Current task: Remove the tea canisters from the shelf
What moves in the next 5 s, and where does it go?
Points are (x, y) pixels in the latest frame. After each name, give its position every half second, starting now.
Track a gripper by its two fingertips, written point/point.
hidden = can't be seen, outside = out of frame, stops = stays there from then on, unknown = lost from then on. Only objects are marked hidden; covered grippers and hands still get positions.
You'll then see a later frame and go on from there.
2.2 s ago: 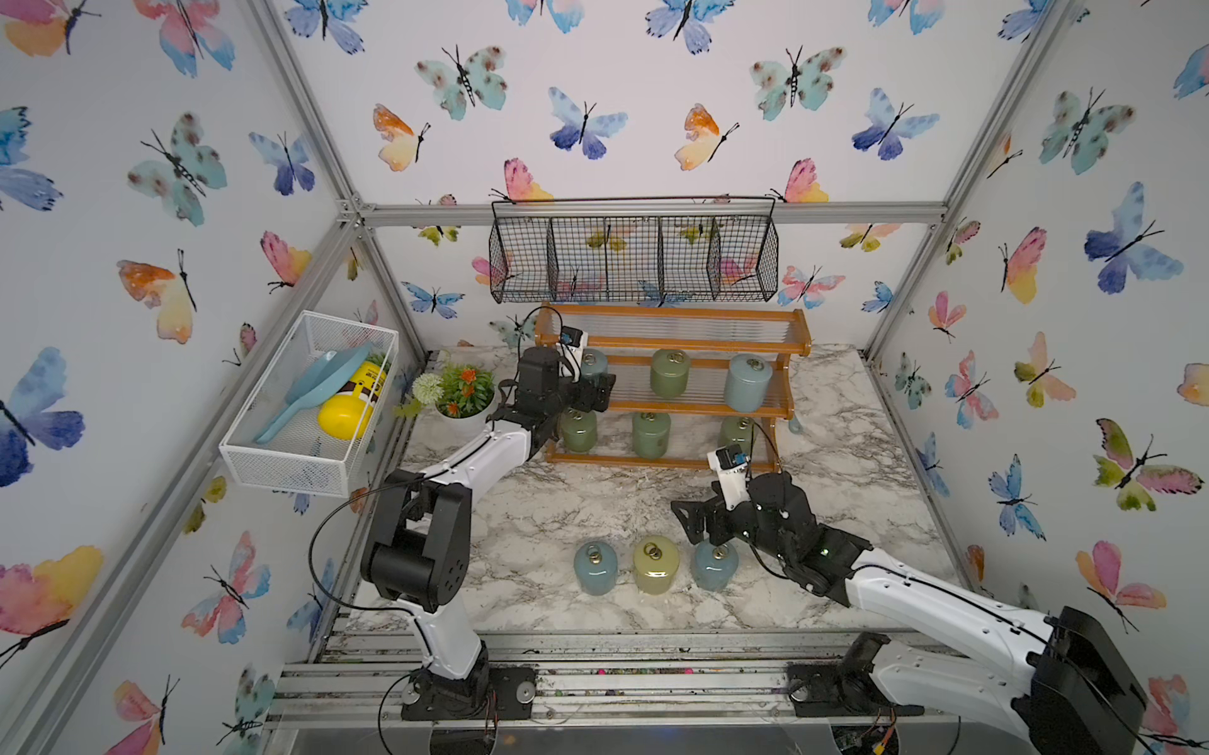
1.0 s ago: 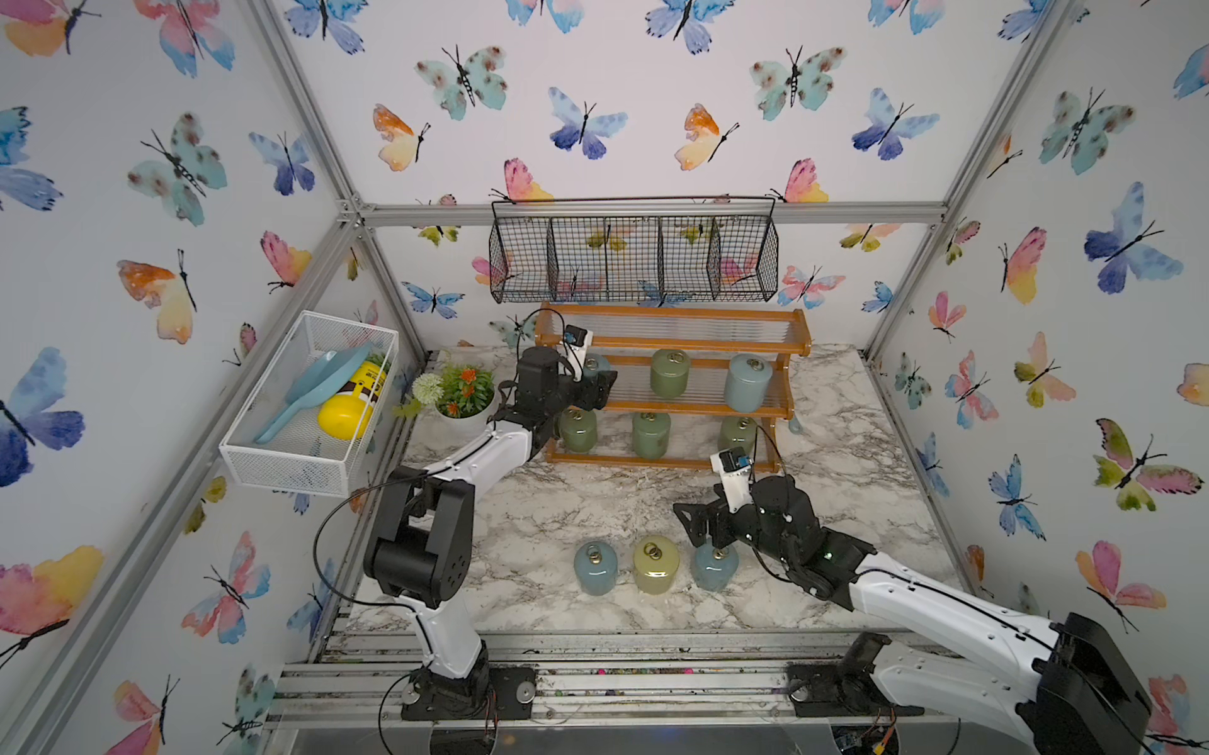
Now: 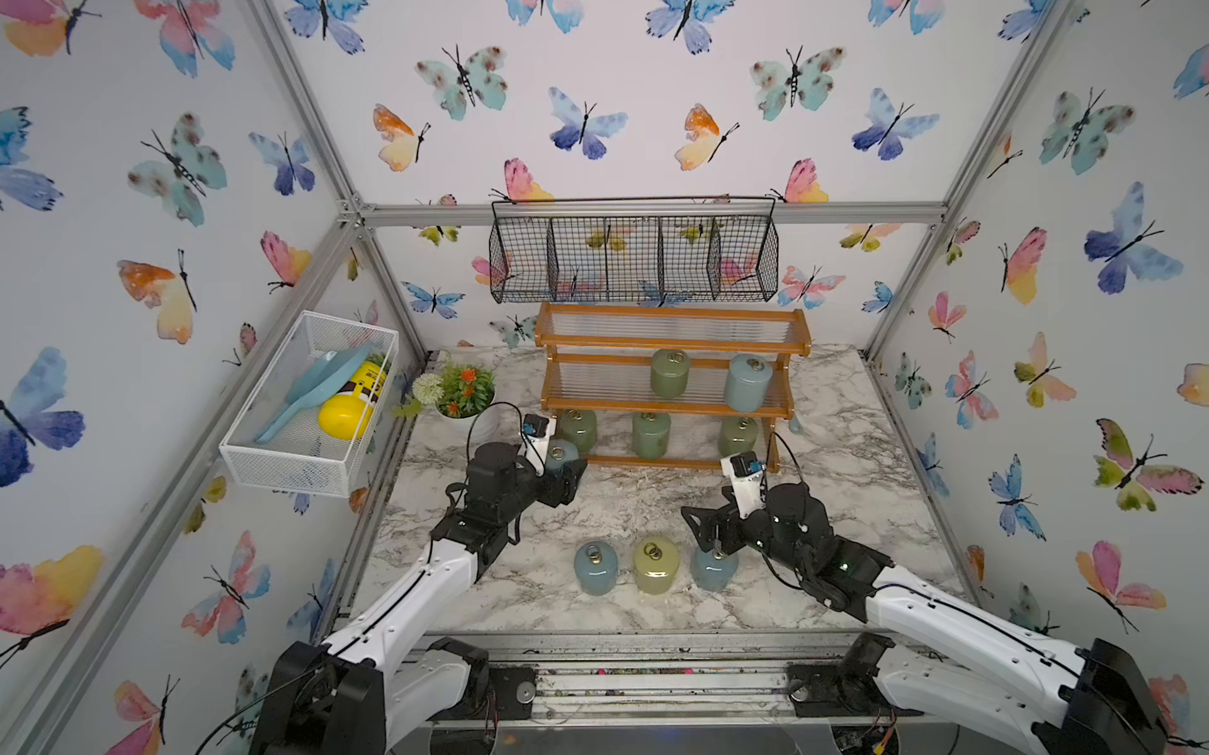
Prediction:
blue tea canister: (559, 464) (553, 515) (550, 531) (549, 541) (550, 543) (550, 545) (549, 545) (547, 546) (541, 553) (533, 562) (533, 562)
robot's left gripper: (550, 448)/(585, 461) (545, 500)/(580, 509) (533, 522)/(570, 527) (529, 526)/(569, 528) (531, 518)/(572, 520) (536, 508)/(576, 508) (548, 502)/(577, 503) (563, 510)/(588, 515) (560, 523)/(582, 526) (551, 522)/(582, 525) (557, 481)/(599, 487)
robot's right gripper: (683, 508)/(722, 489) (686, 516)/(724, 497) (685, 517)/(724, 498) (685, 519)/(724, 500) (686, 520)/(724, 501) (686, 520)/(724, 501) (687, 522)/(725, 504) (688, 523)/(727, 503) (691, 527)/(729, 508) (693, 529)/(731, 510) (707, 477)/(755, 459)

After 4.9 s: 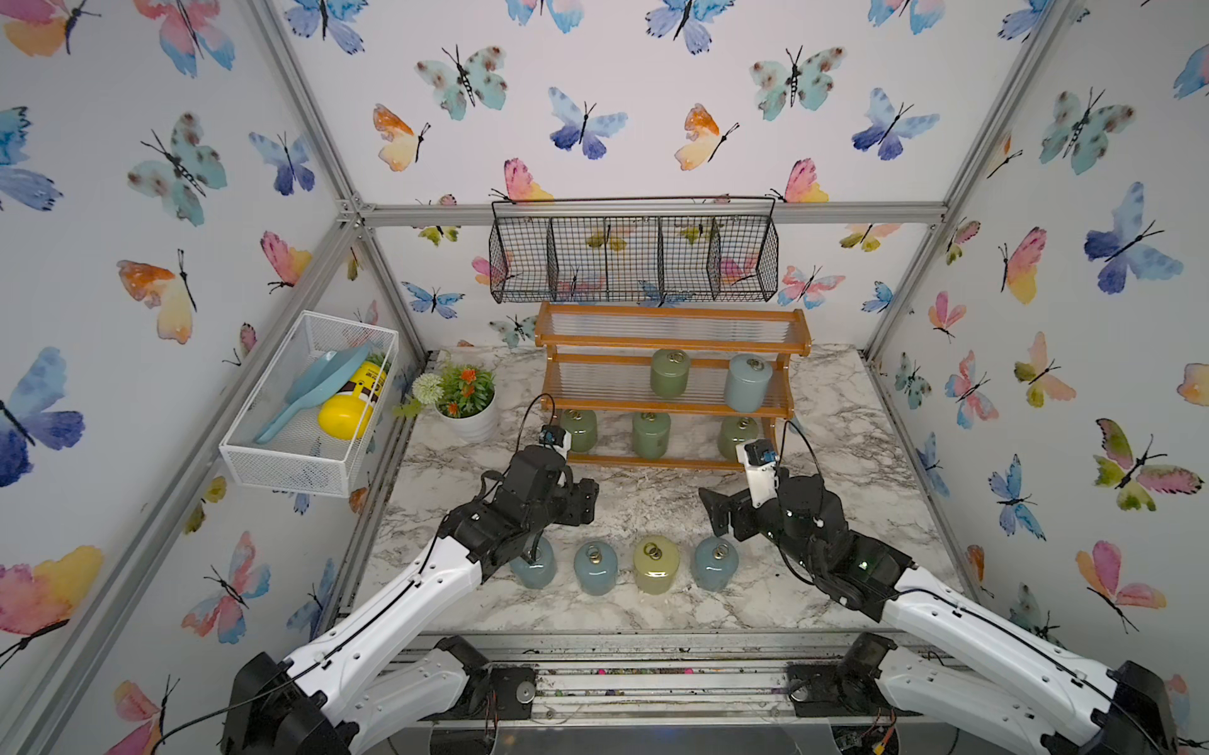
large light blue tea canister: (746, 383) (746, 383) (746, 383) (746, 383) (746, 383) (746, 383) (746, 383) (746, 382) (746, 379) (750, 385) (759, 419)
robot's right gripper: (702, 489)/(747, 470) (738, 436)/(789, 426) (734, 419)/(782, 408) (734, 414)/(780, 403) (734, 411)/(778, 401) (731, 401)/(774, 391) (727, 388)/(768, 377) (724, 375)/(764, 364) (723, 368)/(758, 358) (727, 379)/(761, 368) (739, 411)/(774, 399)

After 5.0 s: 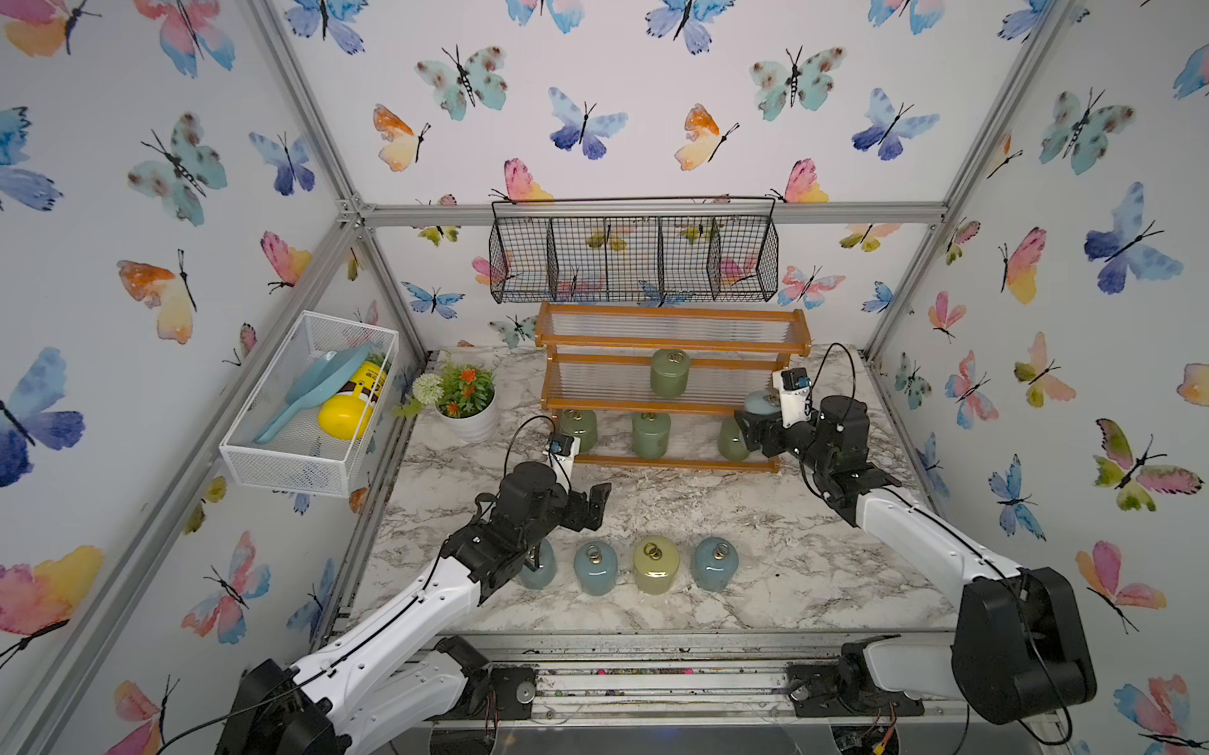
large light blue tea canister: (759, 419) (767, 473) (767, 515) (761, 527) (761, 528) (759, 525) (757, 521) (752, 521) (744, 521) (738, 521) (751, 512)
robot's right gripper: (739, 410)/(774, 399) (745, 475)/(778, 467) (744, 500)/(778, 498) (738, 510)/(773, 510) (738, 509)/(775, 511) (739, 510)/(779, 512) (738, 511)/(778, 513) (720, 480)/(764, 479) (712, 494)/(754, 488) (711, 504)/(744, 497) (730, 488)/(767, 481)

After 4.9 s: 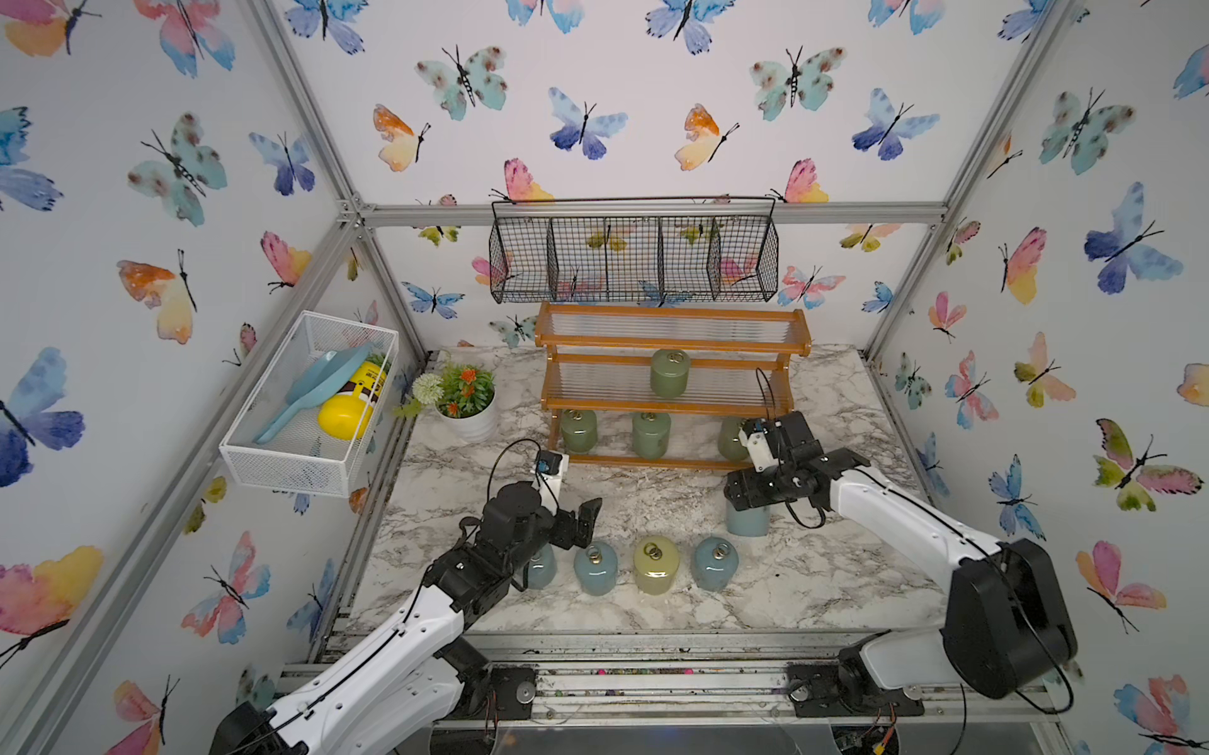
large light blue tea canister: (748, 508) (769, 536) (768, 536) (765, 539) (765, 540) stops
robot's right gripper: (725, 489)/(761, 482) (755, 512)/(794, 510) (754, 513)/(794, 513) (755, 511)/(796, 520) (755, 512)/(796, 523) (752, 516)/(793, 525) (746, 522)/(789, 530) (740, 533)/(786, 541) (742, 538)/(789, 548) (750, 510)/(800, 522) (737, 502)/(789, 506)

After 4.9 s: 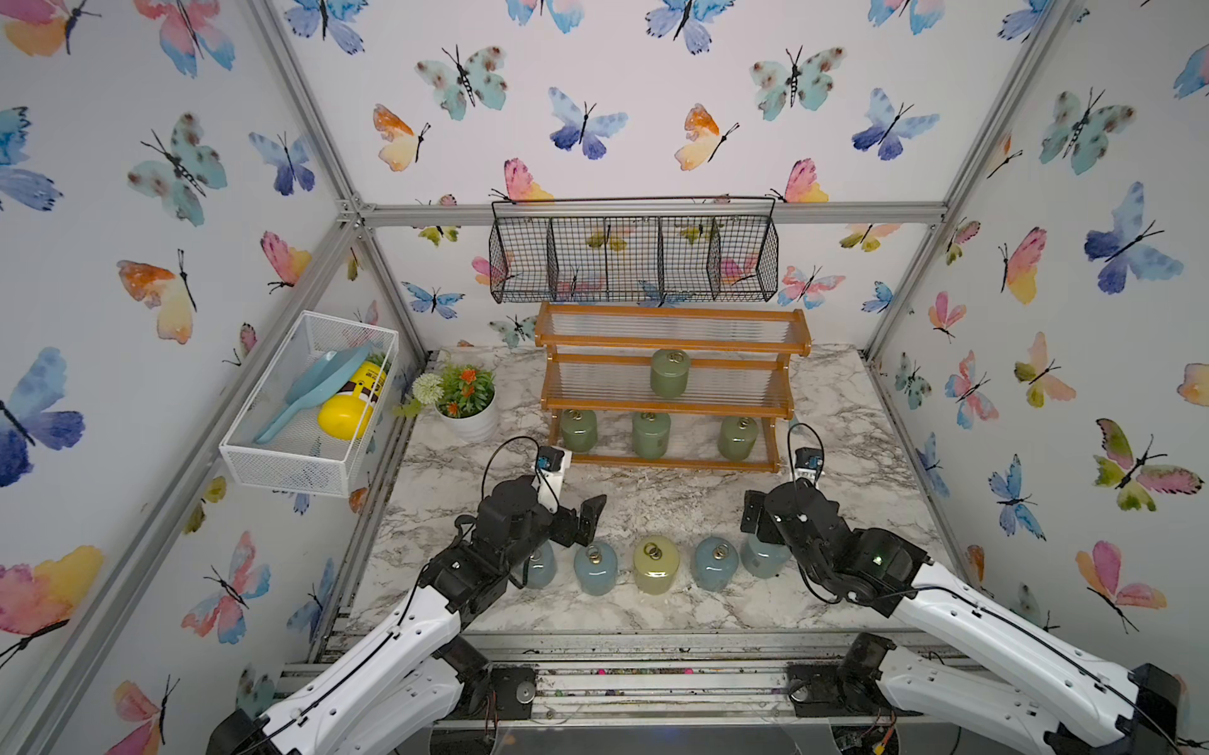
robot's left gripper: (559, 479)/(605, 499) (570, 474)/(615, 495) (572, 474)/(617, 496) (573, 475)/(617, 496) (576, 474)/(620, 496) (594, 442)/(636, 468) (638, 411)/(680, 434) (649, 380)/(693, 397) (650, 367)/(694, 381) (652, 353)/(697, 365) (655, 351)/(689, 361)
robot's right gripper: (747, 494)/(799, 502) (733, 510)/(780, 513) (738, 518)/(778, 520) (743, 521)/(780, 525) (750, 530)/(788, 535) (742, 487)/(791, 495) (732, 467)/(783, 471) (733, 461)/(782, 466) (736, 464)/(785, 468) stops

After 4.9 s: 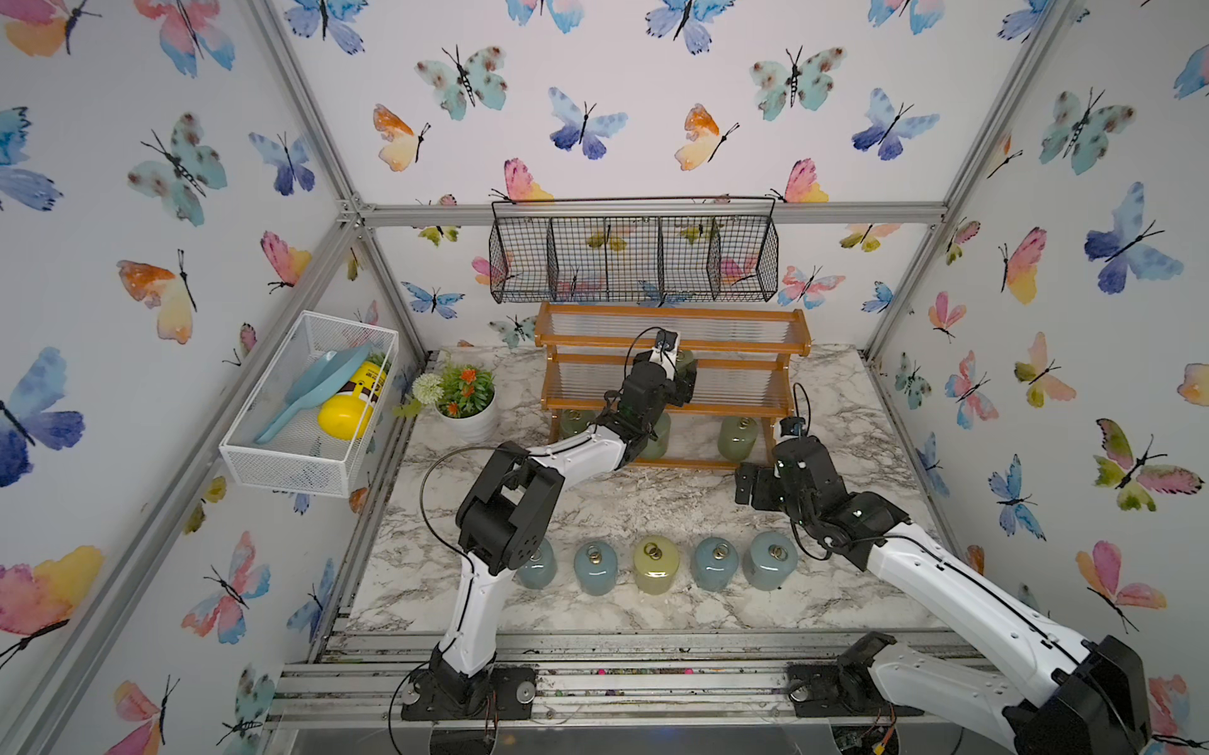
green tea canister: (674, 372) (667, 401) (657, 442) (651, 485) (656, 499) (656, 500) (652, 505) stops
robot's left gripper: (655, 350)/(689, 359) (652, 369)/(686, 385) (647, 425)/(677, 445) (647, 466)/(673, 488) (651, 480)/(675, 502) (653, 480)/(677, 504) (650, 482)/(676, 510) (644, 483)/(671, 512) (637, 461)/(669, 492) (592, 468)/(632, 490) (565, 489)/(609, 506)
robot's right gripper: (738, 469)/(787, 474) (739, 470)/(787, 474) (743, 472)/(792, 476) (748, 477)/(797, 481) (753, 485)/(802, 489) (753, 486)/(802, 491) (753, 486)/(802, 491) (752, 487)/(801, 492) (750, 488)/(799, 492) (744, 474)/(791, 476) (729, 453)/(774, 449)

